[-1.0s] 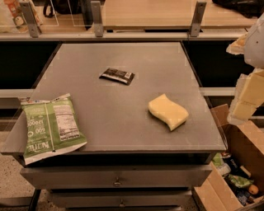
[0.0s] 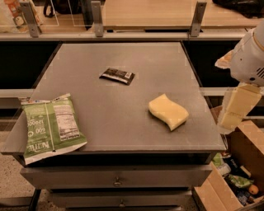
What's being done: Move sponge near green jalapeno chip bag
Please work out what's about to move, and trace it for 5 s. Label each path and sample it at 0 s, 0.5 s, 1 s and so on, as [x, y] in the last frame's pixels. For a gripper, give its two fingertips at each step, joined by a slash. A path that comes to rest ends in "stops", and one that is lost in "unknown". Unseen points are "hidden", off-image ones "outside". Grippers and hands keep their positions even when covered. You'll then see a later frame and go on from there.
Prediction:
yellow sponge: [168, 112] [168, 112] [168, 112] [168, 112] [165, 114] [163, 116] [156, 115] [147, 113] [133, 110] [118, 112] [102, 114]
robot gripper: [222, 131]/[216, 64] [207, 135]/[206, 76] [194, 138]/[196, 83] [184, 140]/[186, 90] [177, 138]/[179, 98] [170, 135]/[171, 106] [163, 131]/[163, 108] [154, 126]/[154, 107] [141, 122]/[141, 105] [126, 124]/[126, 106] [110, 127]/[111, 108]

